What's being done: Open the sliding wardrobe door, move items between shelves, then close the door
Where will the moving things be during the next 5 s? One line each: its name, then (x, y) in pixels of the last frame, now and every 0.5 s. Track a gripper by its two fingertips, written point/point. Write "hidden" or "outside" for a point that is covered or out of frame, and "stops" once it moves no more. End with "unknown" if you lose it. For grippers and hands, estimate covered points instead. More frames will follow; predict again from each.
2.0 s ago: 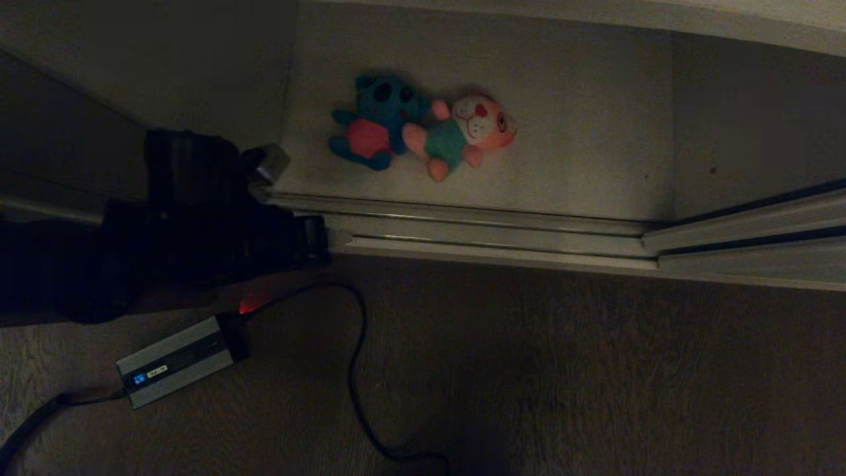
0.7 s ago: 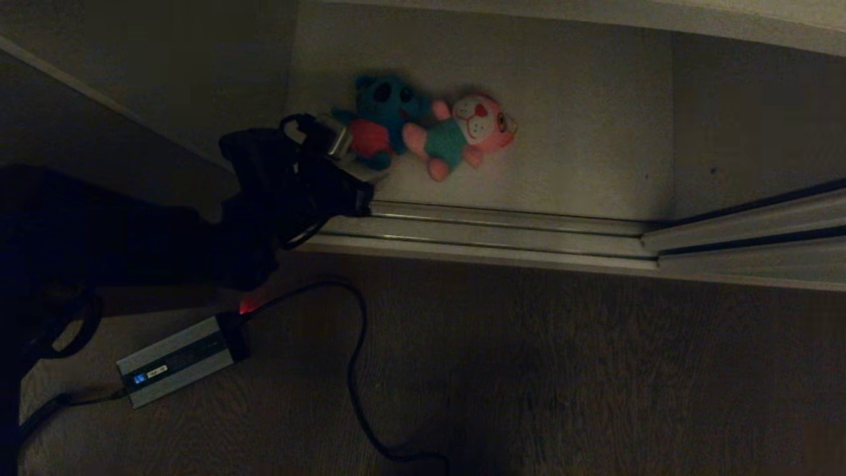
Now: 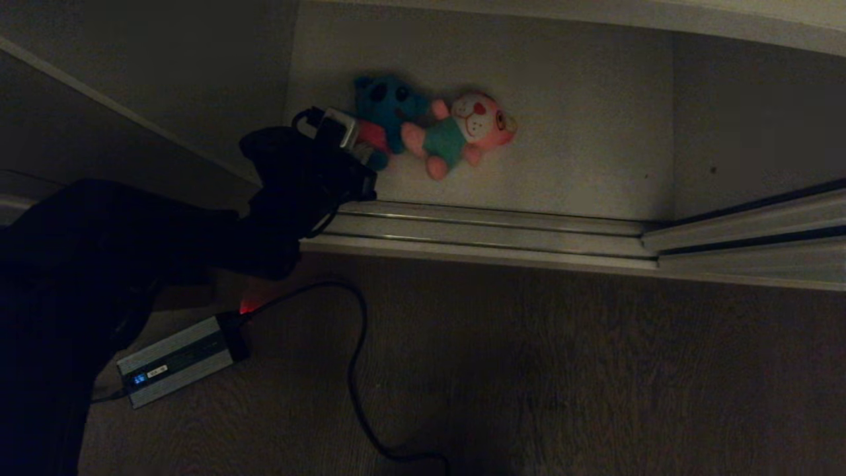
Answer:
blue plush toy with pink shirt: (379, 119) (379, 117) (378, 114) (379, 111) (381, 107) (384, 102) (386, 100) (386, 100) (384, 98) (376, 97) (374, 95)
robot's left gripper: (366, 146)/(366, 147) (352, 129)/(360, 131) (342, 129)/(380, 143) (344, 134)/(391, 155) (354, 146)/(400, 171) (353, 127)/(403, 153) (348, 116)/(400, 147) (354, 115)/(397, 156) (354, 119)/(394, 161) (351, 129)/(392, 167) (350, 128)/(391, 165)

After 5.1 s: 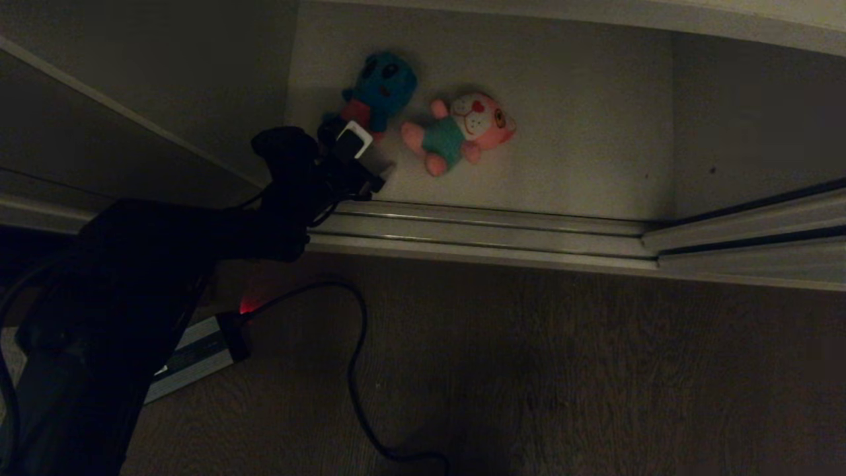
blue plush toy with pink shirt: (374, 95) (382, 98) (382, 98) (384, 98) (379, 102) (357, 123) (332, 168) (307, 213) (188, 294) (103, 362) (73, 410)
robot's left gripper: (349, 127)/(391, 164) (336, 110)/(384, 144) (343, 118)/(379, 144) (361, 130)/(362, 131) (353, 123)/(355, 124) (324, 143)/(326, 144) (326, 184)/(328, 185) (282, 226)/(285, 227) (134, 336)/(138, 337) outside outside

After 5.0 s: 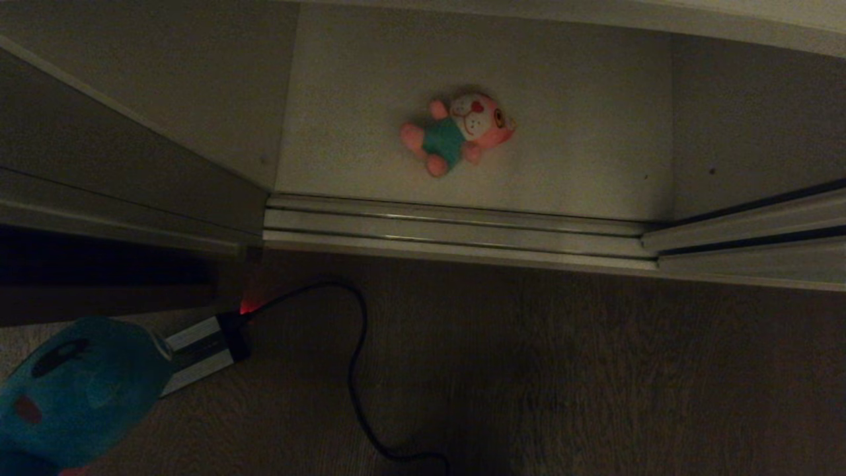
blue plush toy with pink shirt: (73, 410) (116, 434) stops

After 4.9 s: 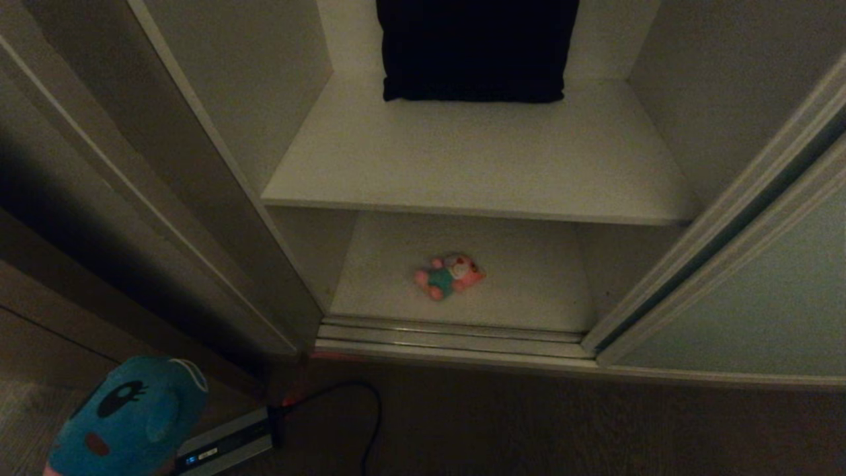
blue plush toy with pink shirt: (116, 436) (88, 419) (22, 330) (111, 259) (224, 191) (330, 129) (343, 134) (357, 138) (365, 141) stops
robot's left gripper: outside outside outside outside (167, 124)/(170, 124) (290, 147)/(292, 147) (320, 147)/(322, 147) (326, 147)/(345, 147) (298, 109)/(344, 105) (228, 96)/(245, 96) (26, 391)/(27, 392)

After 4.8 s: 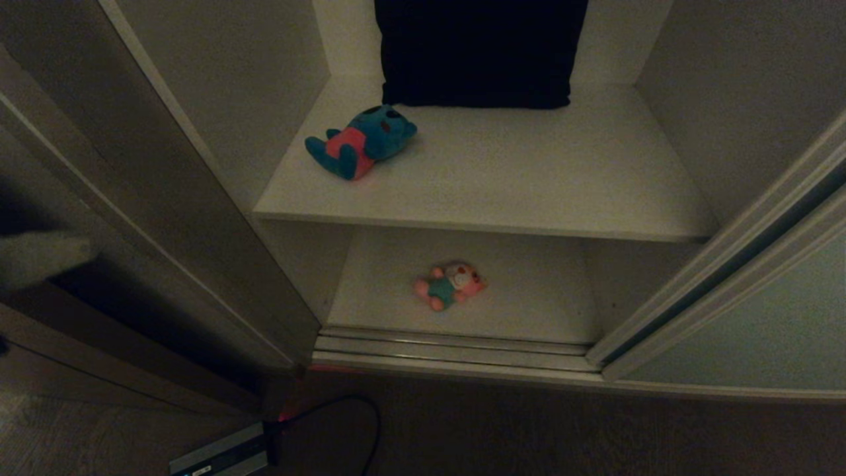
blue plush toy with pink shirt: (365, 141) (365, 141) (365, 141) (365, 141) (365, 141) (367, 136) (369, 123) (367, 108) (363, 93) (350, 54) (327, 16)
robot's left gripper: (89, 237)/(91, 238) outside outside stops

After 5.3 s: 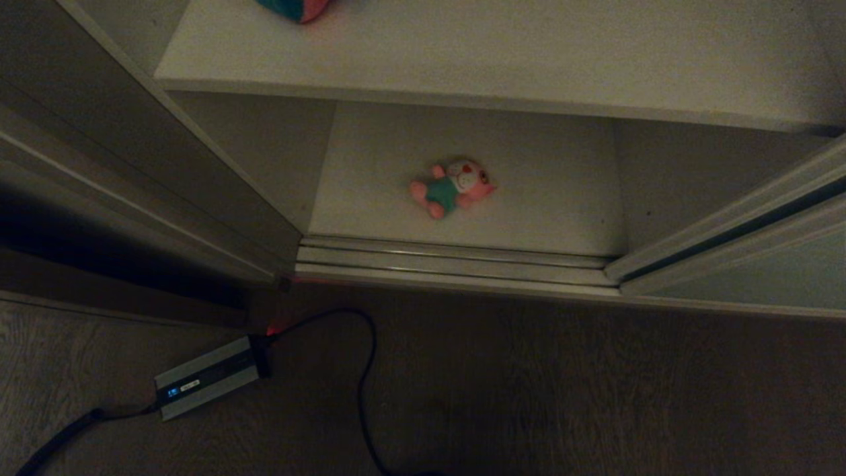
robot's left gripper: outside outside outside outside outside (211, 434)/(212, 434) (318, 363)/(319, 363) (378, 305)/(379, 306) (389, 217)/(416, 219) (401, 191)/(446, 191) (408, 178)/(459, 182)

